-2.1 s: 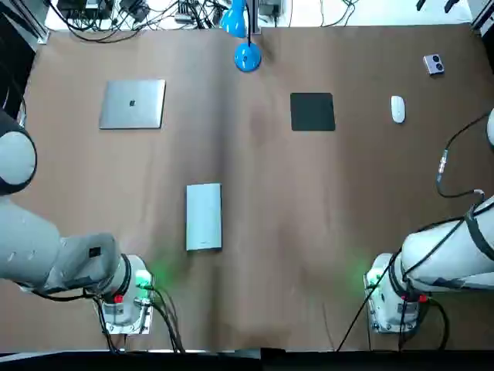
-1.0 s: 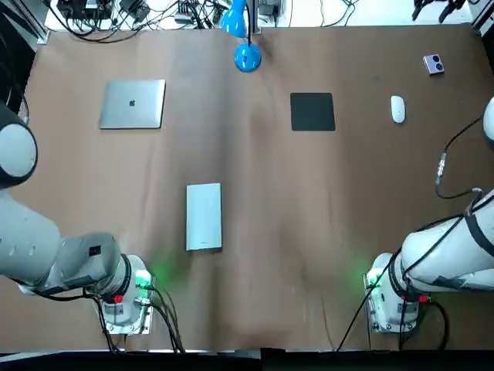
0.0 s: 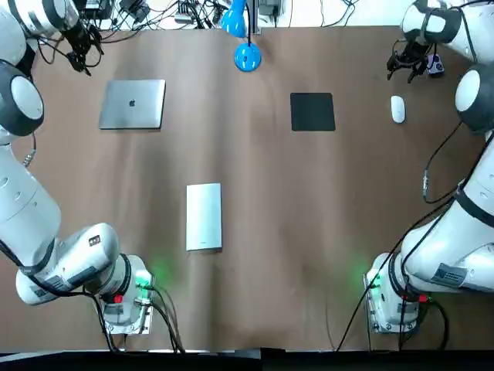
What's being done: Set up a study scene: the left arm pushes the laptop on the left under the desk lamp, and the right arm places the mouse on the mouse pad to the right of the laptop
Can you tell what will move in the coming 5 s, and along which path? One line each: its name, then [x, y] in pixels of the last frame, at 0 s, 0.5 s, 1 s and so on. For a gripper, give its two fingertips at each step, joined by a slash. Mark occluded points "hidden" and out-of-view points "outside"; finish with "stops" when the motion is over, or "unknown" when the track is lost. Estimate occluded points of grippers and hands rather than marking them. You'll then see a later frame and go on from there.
silver laptop: [132, 104] [132, 104] [132, 104] [132, 104] [137, 103] [146, 102] [159, 104] [173, 108] [186, 109] [214, 113] [232, 117]
white computer mouse: [398, 109] [398, 109] [398, 109] [398, 109] [398, 109] [399, 109] [398, 104] [395, 96] [362, 79] [329, 82] [320, 87]
left gripper: [90, 76]/[103, 54] [92, 95]/[99, 73] [96, 108]/[99, 87] [101, 114]/[104, 93] [107, 114]/[109, 92] [116, 116]/[119, 94] [129, 118]/[132, 97] [142, 120]/[146, 99] [154, 121]/[157, 100] [182, 125]/[185, 104] [198, 130]/[201, 110]
right gripper: [388, 79]/[409, 83] [390, 92]/[410, 96] [391, 101]/[409, 104] [391, 103]/[407, 105] [391, 103]/[406, 105] [392, 103]/[406, 105] [391, 97]/[405, 100] [388, 89]/[403, 92] [355, 71]/[370, 73] [322, 75]/[336, 77] [313, 80]/[327, 81]

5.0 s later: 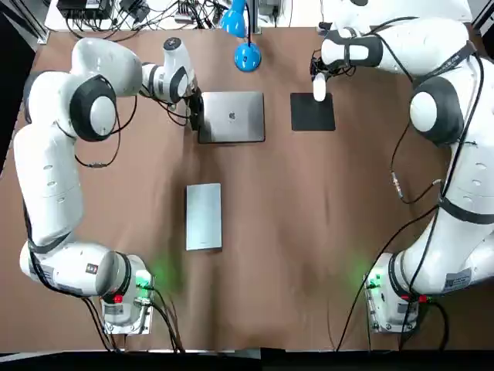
silver laptop: [232, 117] [242, 117] stops
white computer mouse: [320, 87] [313, 94] [315, 101] stops
left gripper: [198, 130]/[201, 110] [209, 132]/[212, 111] [210, 131]/[212, 110] [195, 112]/[198, 91] [170, 97]/[179, 77] [139, 79]/[158, 64] outside outside outside outside outside
right gripper: [313, 80]/[327, 81] [307, 87]/[321, 89] [308, 93]/[323, 95] [306, 92]/[325, 96] [310, 77]/[330, 82] [344, 34]/[365, 38] [370, 24]/[394, 29] [396, 17]/[423, 22] [409, 13]/[438, 17] [410, 10]/[439, 14] [411, 8]/[440, 11]

